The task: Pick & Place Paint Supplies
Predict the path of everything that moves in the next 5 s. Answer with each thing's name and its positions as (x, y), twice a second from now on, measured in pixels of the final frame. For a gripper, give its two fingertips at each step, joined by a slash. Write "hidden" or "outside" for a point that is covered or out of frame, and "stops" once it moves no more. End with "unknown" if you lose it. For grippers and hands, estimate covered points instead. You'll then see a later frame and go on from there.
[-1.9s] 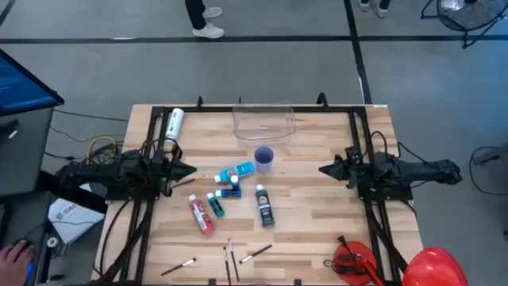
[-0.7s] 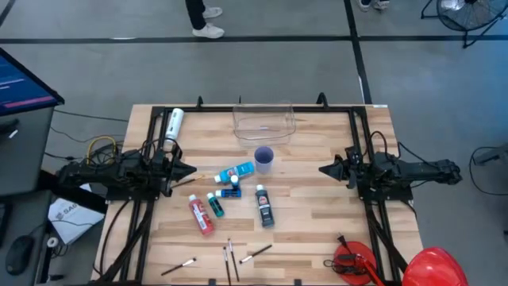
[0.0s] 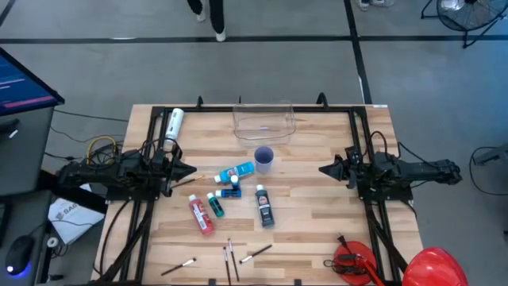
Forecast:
robot's left gripper: (197, 170)/(197, 170) (197, 170)/(197, 170) (197, 170)/(197, 170) (194, 167)/(194, 167) (155, 149)/(155, 149) (175, 144)/(175, 144) (196, 129)/(196, 129) (197, 125)/(197, 125) (198, 136)/(198, 136) (222, 156)/(222, 156) (219, 178)/(219, 178)
robot's right gripper: (319, 169)/(319, 169) (319, 169)/(319, 169) (319, 169)/(319, 169) (319, 169)/(319, 169) (319, 168)/(319, 168) (328, 146)/(328, 146) (361, 126)/(361, 126) (338, 124)/(338, 124) (332, 113)/(332, 113) (308, 146)/(308, 146) (291, 178)/(291, 178)

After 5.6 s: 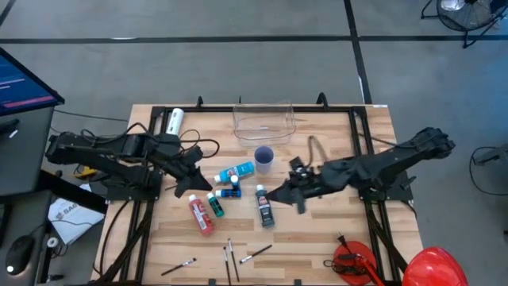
robot's left gripper: (212, 190)/(212, 191) (209, 194)/(209, 194) (205, 200)/(205, 200) stops
robot's right gripper: (263, 199)/(263, 199) (258, 209)/(258, 209) (261, 225)/(261, 225) (261, 223)/(261, 223) (258, 224)/(258, 224) (265, 224)/(268, 223) (263, 225)/(272, 223) (262, 223)/(273, 220) (252, 225)/(262, 222) stops

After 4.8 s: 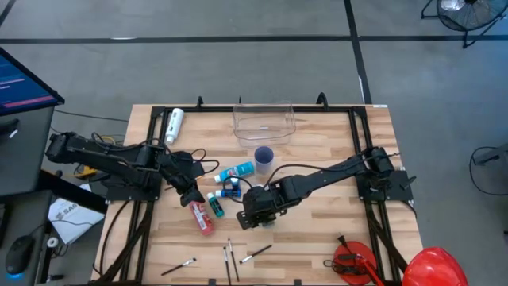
robot's right gripper: (248, 226)/(256, 223) (255, 224)/(262, 222) (260, 223)/(267, 221) (260, 222)/(268, 220) (261, 221)/(271, 218) (262, 210)/(275, 207) (261, 214)/(275, 212) (256, 212)/(269, 210) (256, 215)/(269, 214) (262, 213)/(275, 210) (262, 210)/(275, 206)

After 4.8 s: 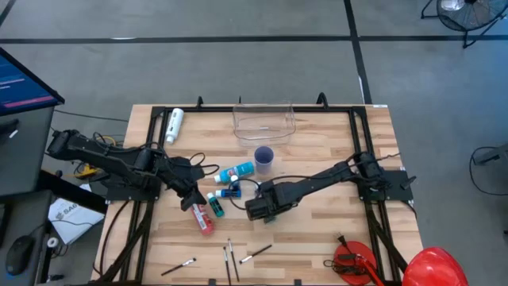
black paint bottle with white cap: (265, 204) (268, 203) (266, 205) (262, 206) (249, 202) (235, 195) (225, 186) (219, 178) (217, 173) (216, 168) (217, 168)
robot's left gripper: (206, 204)/(206, 204) (207, 204)/(207, 204) (207, 203)/(207, 204) (208, 203)/(208, 203) (209, 200)/(209, 200) (209, 199)/(209, 199) (205, 195)/(205, 195) (203, 177)/(200, 177) (210, 168)/(200, 169) (217, 164)/(207, 167) (225, 163)/(216, 166)
robot's right gripper: (262, 210)/(274, 206) (264, 217)/(277, 213) (265, 219)/(275, 216) (262, 222)/(271, 219) (250, 221)/(259, 217) (238, 215)/(246, 211) (227, 208)/(235, 203) (217, 201)/(226, 197) (216, 197)/(225, 193) (216, 193)/(224, 189) (215, 191)/(224, 188)

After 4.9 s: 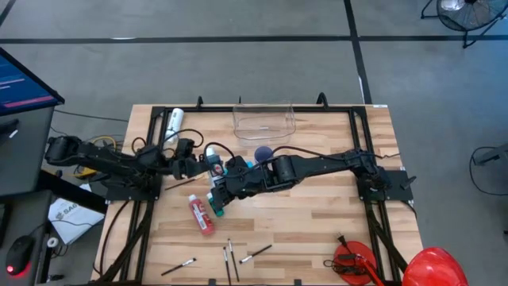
black paint bottle with white cap: (217, 168) (217, 168) (217, 167) (217, 169) (223, 159) (233, 141) (243, 113) (240, 110) (244, 114) (249, 115) (254, 116)
robot's left gripper: (223, 163)/(214, 166) (224, 162)/(217, 165) (223, 163)/(217, 164) (223, 165)/(218, 167) (225, 157)/(221, 158) (229, 134)/(229, 136) (244, 102)/(249, 106) (241, 98)/(247, 102) (246, 103)/(252, 107) (251, 106)/(257, 111) (255, 106)/(261, 111)
robot's right gripper: (215, 192)/(224, 188) (216, 192)/(224, 187) (214, 192)/(225, 187) (216, 187)/(230, 181) (234, 175)/(249, 167) (250, 175)/(265, 162) (267, 168)/(278, 149) (284, 172)/(288, 156) (287, 167)/(289, 154) (286, 164)/(290, 152) (285, 162)/(290, 151)

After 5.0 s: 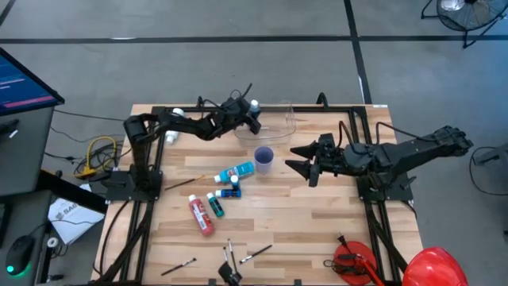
robot's left gripper: (255, 106)/(261, 111) (256, 108)/(262, 114) (256, 109)/(265, 117) (247, 108)/(258, 118) (245, 109)/(255, 120) (252, 124)/(258, 132) (254, 125)/(258, 129) (252, 117)/(256, 120) (256, 122)/(259, 125) (255, 114)/(258, 118) (258, 136)/(260, 140)

